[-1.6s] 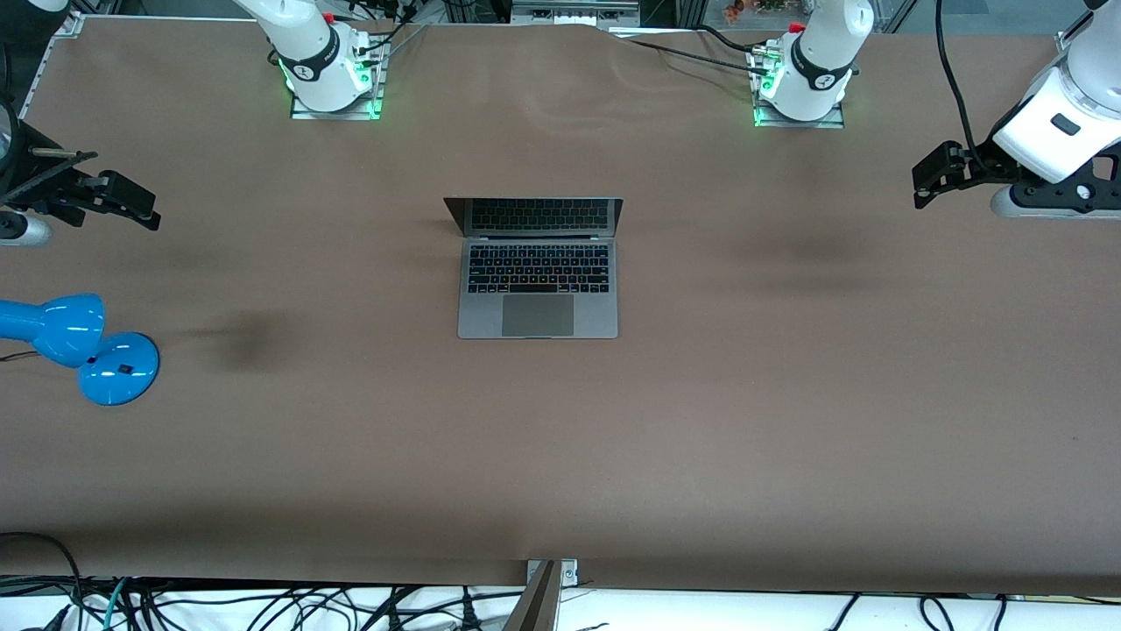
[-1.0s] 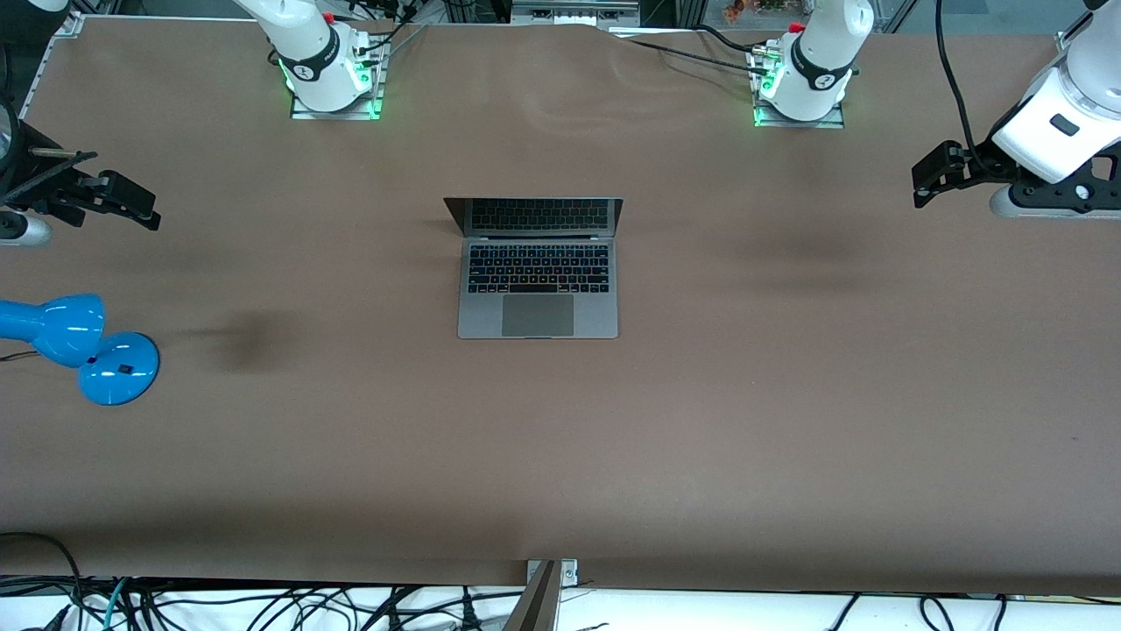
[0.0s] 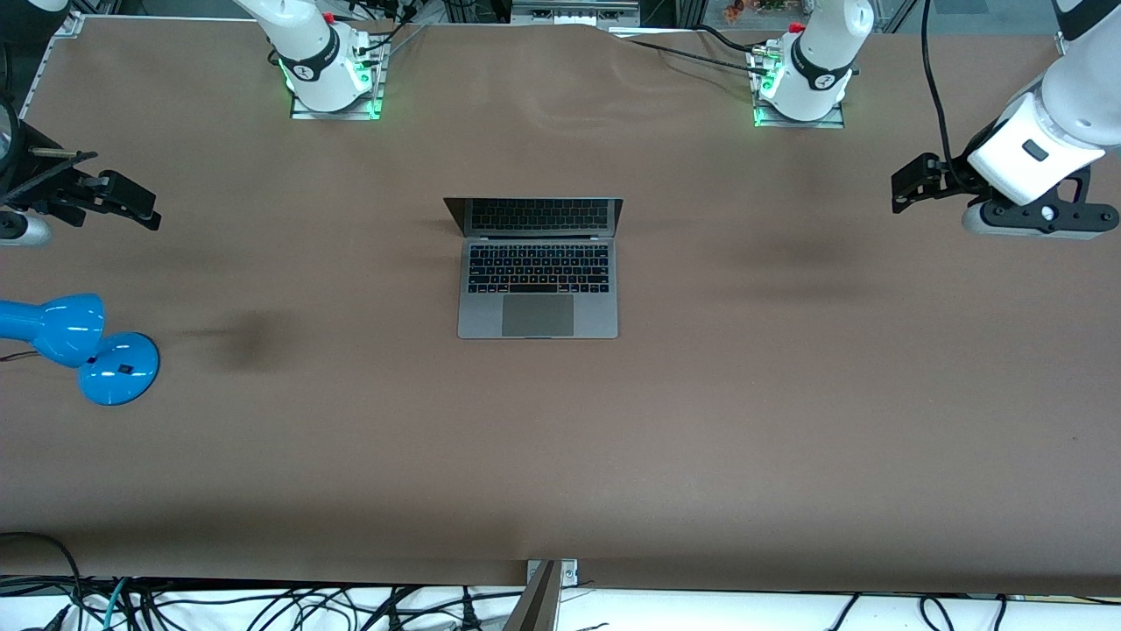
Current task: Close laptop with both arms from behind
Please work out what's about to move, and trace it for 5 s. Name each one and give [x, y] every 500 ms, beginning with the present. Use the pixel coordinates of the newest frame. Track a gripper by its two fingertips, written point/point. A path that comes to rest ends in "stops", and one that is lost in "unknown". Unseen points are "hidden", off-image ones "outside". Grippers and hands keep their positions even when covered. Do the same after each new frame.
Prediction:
robot's left gripper: [896, 205]/[967, 208] [821, 194]/[887, 200] [731, 178]/[795, 181] [654, 152]/[712, 152] [606, 129]/[661, 123] [604, 137]/[635, 131] [600, 144]/[601, 143] [596, 166]/[596, 166] [596, 182]/[597, 182] [602, 201]/[603, 201] [606, 211]/[606, 211]
robot's right gripper: [85, 220]/[154, 224] [85, 220]/[155, 224] [86, 220]/[155, 224] [88, 218]/[157, 221] [136, 207]/[205, 204] [252, 177]/[314, 168] [368, 158]/[424, 153] [424, 151]/[442, 149] [456, 160]/[456, 160] [465, 188]/[465, 188] [465, 219]/[466, 219]

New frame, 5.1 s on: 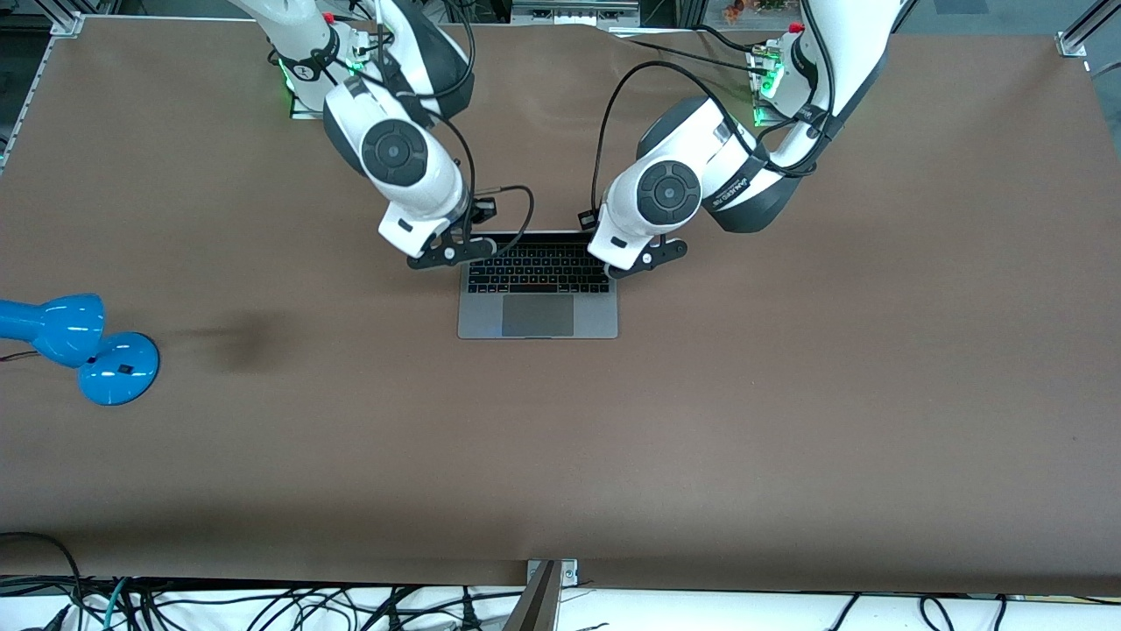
robot's left gripper: [607, 213]/[608, 213] [611, 235]/[612, 234] [610, 267]/[611, 267] [610, 286]/[610, 286] [612, 299]/[613, 299] [612, 306]/[612, 306] [605, 311]/[619, 304] [592, 324]/[632, 306] [616, 306]/[664, 289] [692, 292]/[749, 282] [782, 269]/[848, 264]
robot's right gripper: [465, 226]/[466, 226] [465, 253]/[465, 253] [460, 270]/[461, 270] [462, 290]/[462, 290] [467, 304]/[467, 304] [465, 312]/[465, 312] [462, 323]/[473, 321] [433, 326]/[480, 321] [379, 336]/[429, 336] [314, 351]/[365, 349] [212, 345]/[269, 339]

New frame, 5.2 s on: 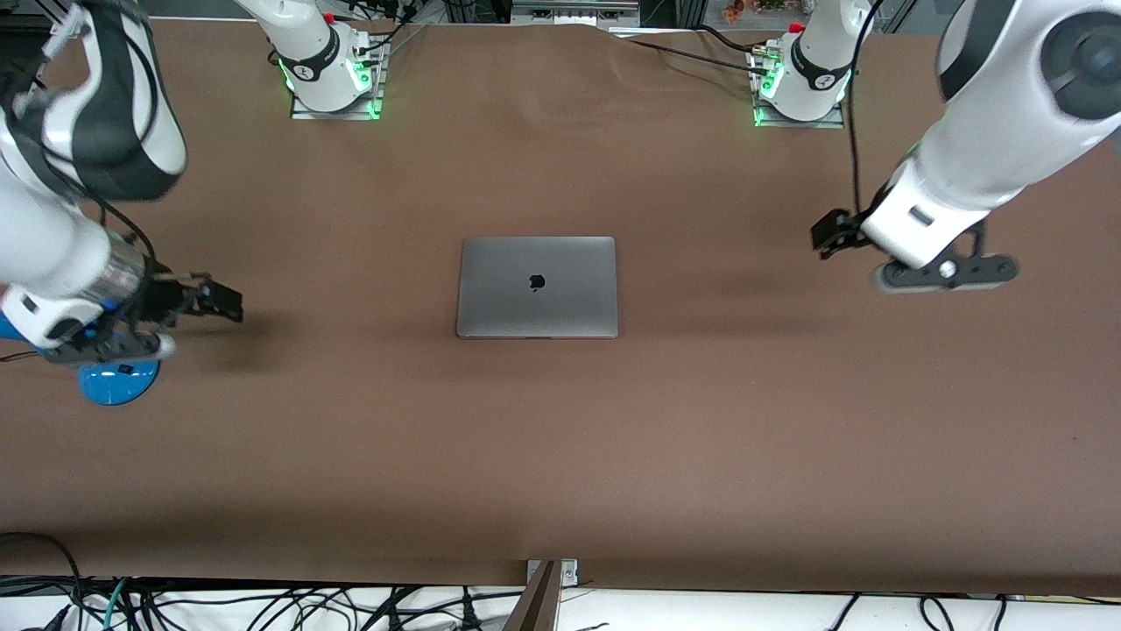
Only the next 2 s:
robot's left gripper: [826, 250]/[896, 245] [883, 181]/[957, 178] stops
robot's right gripper: [175, 320]/[236, 316] [93, 223]/[164, 223] [82, 204]/[154, 204] [91, 208]/[161, 208] [91, 208]/[162, 208]

